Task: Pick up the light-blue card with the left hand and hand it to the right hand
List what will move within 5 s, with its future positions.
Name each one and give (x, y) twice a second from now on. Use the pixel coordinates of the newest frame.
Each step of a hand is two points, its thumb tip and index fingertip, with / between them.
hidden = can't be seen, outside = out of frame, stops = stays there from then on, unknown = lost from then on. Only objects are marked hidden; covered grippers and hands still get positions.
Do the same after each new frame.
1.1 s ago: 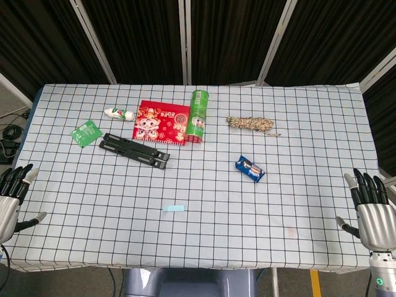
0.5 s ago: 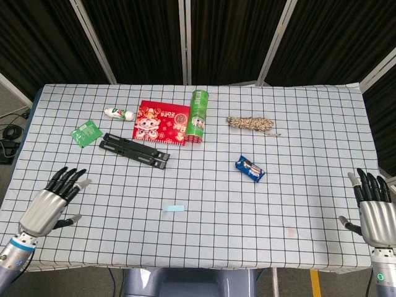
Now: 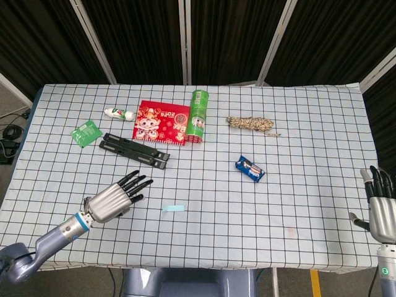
light-blue card: (173, 209) (173, 209) (173, 209) (173, 209) (178, 200) (205, 180) (222, 174) (227, 171) (230, 168) stops
left robot hand: (128, 210)/(141, 199) (155, 209)/(163, 204) (162, 209)/(168, 207) (163, 209)/(166, 207) (170, 200)/(174, 198) (197, 179)/(200, 177) (215, 174)/(218, 171) (222, 170)/(225, 167) (225, 169)/(229, 165) (227, 169)/(230, 165) (229, 171)/(232, 166)
right robot hand: (350, 213)/(362, 170) (353, 213)/(367, 170) (356, 212)/(371, 169) (356, 212)/(371, 169) (341, 210)/(350, 168) (291, 197)/(286, 164) (251, 188)/(249, 165) (240, 183)/(239, 165) (236, 179)/(237, 166) (236, 177)/(236, 167) (236, 176)/(236, 167)

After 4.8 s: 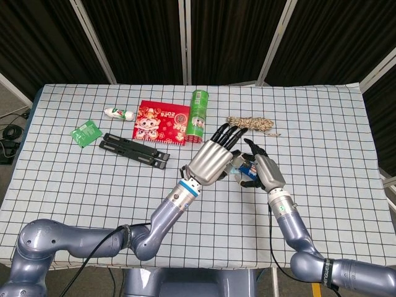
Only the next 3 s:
light-blue card: (231, 170) (234, 169) (235, 169) (235, 169) (232, 163) (214, 157) (192, 160)
left robot hand: (228, 171)/(231, 166) (231, 171)/(234, 166) (232, 171)/(236, 166) (232, 170)/(235, 166) (230, 165)/(233, 161) (210, 160)/(214, 152) (186, 165)/(192, 151)
right robot hand: (236, 176)/(236, 167) (236, 176)/(236, 168) (235, 175)/(236, 169) (235, 175)/(236, 170) (239, 177)/(240, 173) (246, 184)/(245, 172) (248, 189)/(246, 164)

